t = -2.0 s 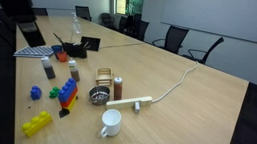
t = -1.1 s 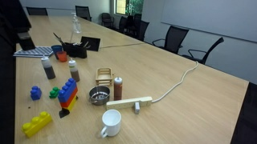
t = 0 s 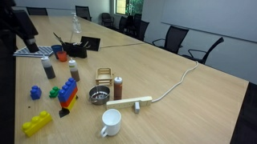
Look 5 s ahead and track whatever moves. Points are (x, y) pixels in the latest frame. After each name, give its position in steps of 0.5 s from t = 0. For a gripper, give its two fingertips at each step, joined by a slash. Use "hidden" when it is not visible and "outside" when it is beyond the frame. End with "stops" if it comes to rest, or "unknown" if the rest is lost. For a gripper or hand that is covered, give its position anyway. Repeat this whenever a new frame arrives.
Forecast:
gripper: (36, 52)/(16, 51) (41, 56)/(18, 57) (44, 65)/(21, 66) (44, 64)/(21, 65) (52, 67)/(32, 69) (64, 75)/(46, 77) (64, 75)/(47, 77) (68, 80)/(51, 81) (72, 81)/(56, 82) (74, 83)/(58, 84) (74, 84)/(58, 85)

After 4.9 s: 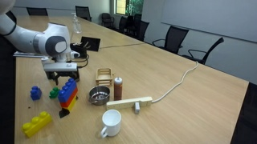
yellow toy building block: hidden hidden hidden hidden (63, 85) (57, 87) (49, 89) (45, 91) (43, 93) (40, 95) (38, 100)
gripper: (74, 84)/(58, 85) (75, 86)/(59, 86) (74, 88)/(62, 88) (71, 89)/(66, 89) (68, 86)/(62, 86) (64, 81)/(58, 80) (55, 84)/(48, 83) (48, 90)/(41, 89) (46, 90)/(40, 89) (46, 92)/(39, 90) (40, 97)/(34, 96)

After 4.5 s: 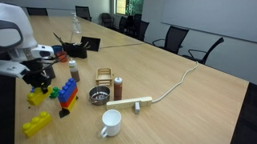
yellow toy building block: (40, 96) (37, 101) (35, 106) (33, 111) (32, 113) (33, 117) (35, 117) (37, 116) (39, 115) stops
yellow toy building block: (37, 124) (37, 124) (37, 124) (37, 124) (37, 124) (38, 124) (39, 124) (40, 122) (41, 120) stops
gripper: (45, 92)/(39, 91) (40, 98)/(34, 96) (40, 106)/(34, 104) (39, 106)/(33, 104) (38, 109)/(32, 107) (39, 113)/(33, 111) (41, 113)/(36, 111) (44, 111)/(38, 109) (45, 112)/(39, 109) (44, 116)/(35, 112) (48, 114)/(34, 107)

